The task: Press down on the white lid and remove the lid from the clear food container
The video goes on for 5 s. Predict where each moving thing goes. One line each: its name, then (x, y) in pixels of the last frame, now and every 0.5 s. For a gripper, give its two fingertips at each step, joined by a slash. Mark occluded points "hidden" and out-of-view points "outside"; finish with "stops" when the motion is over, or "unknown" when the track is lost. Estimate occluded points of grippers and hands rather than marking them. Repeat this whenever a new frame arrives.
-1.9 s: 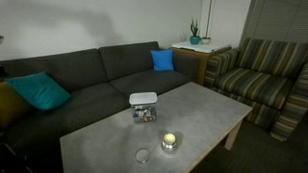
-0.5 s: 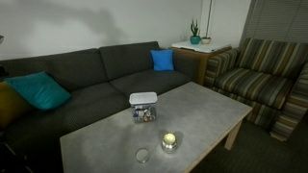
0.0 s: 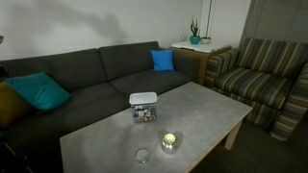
gripper: outside outside outside (160, 14)/(140, 20) (163, 38)/(146, 44) (159, 61)/(143, 65) (155, 74)/(140, 77) (154, 71)/(140, 75) (148, 77)/(134, 81) (144, 89)/(137, 91) (142, 92)/(142, 92)

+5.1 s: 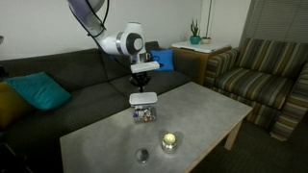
gripper: (142, 92)/(142, 92) (143, 97)/(143, 97) (143, 97)/(143, 97) (143, 97)/(143, 97) (144, 95)/(144, 95) (148, 85)/(148, 85) (150, 82)/(144, 84) (150, 86)/(137, 90) (148, 95)/(134, 98) (149, 95)/(135, 97) (151, 94)/(137, 96)

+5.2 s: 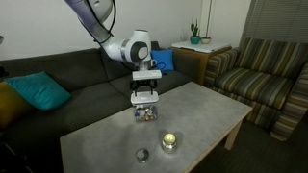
white container lid: (144, 98) (144, 98) (144, 98) (144, 98) (145, 92) (146, 86) (145, 93) (141, 111) (133, 130) (136, 129) (138, 131)
gripper: (152, 94)/(137, 96) (151, 95)/(137, 97) (150, 96)/(137, 97) (149, 95)/(141, 96) (150, 92)/(142, 93) (151, 83)/(143, 84) (150, 88)/(141, 91) (146, 106)/(137, 109) (139, 128)/(129, 129) (142, 126)/(133, 127) (144, 128)/(135, 128)

